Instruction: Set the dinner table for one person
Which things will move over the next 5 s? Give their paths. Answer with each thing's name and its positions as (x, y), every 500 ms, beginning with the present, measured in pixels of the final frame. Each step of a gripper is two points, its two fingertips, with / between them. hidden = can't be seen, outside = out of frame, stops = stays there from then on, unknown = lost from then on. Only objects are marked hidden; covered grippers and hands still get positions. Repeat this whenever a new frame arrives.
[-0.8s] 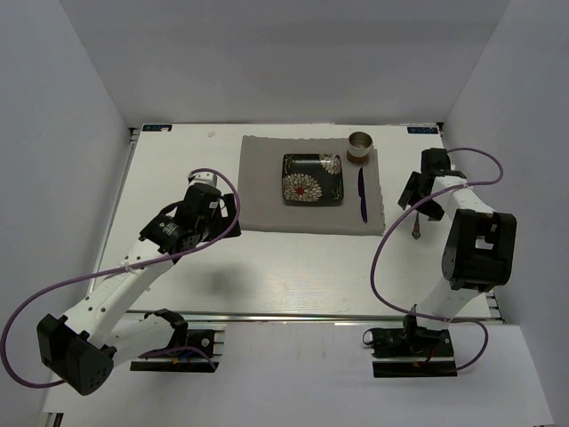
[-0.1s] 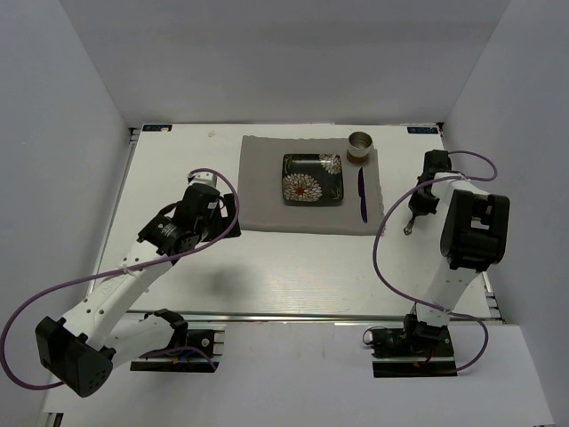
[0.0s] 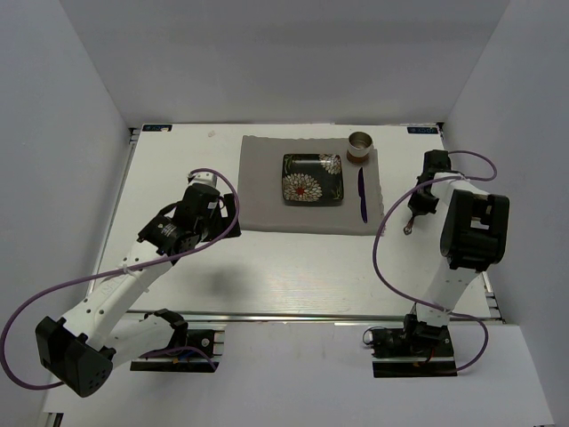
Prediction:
iridescent purple fork: (417, 209) (366, 189) (312, 181) (253, 192) (258, 190) stops
robot's left gripper: (207, 229)/(237, 225) (207, 229)/(237, 225) (193, 229)/(224, 221) (191, 231)/(222, 223) (192, 230)/(223, 222) (193, 230)/(224, 223) (193, 230)/(224, 223) (193, 230)/(224, 223) (185, 230)/(216, 221) (163, 221)/(196, 209) (142, 230)/(178, 217)
robot's right gripper: (416, 213)/(416, 213) (402, 189)/(402, 189) (292, 178)/(292, 178) (247, 195)/(247, 195) (258, 194)/(258, 194) (263, 194)/(263, 194) (260, 196)/(260, 196) (245, 192)/(267, 196) (268, 176)/(295, 176) (372, 221)/(405, 223) (403, 239)/(438, 243)

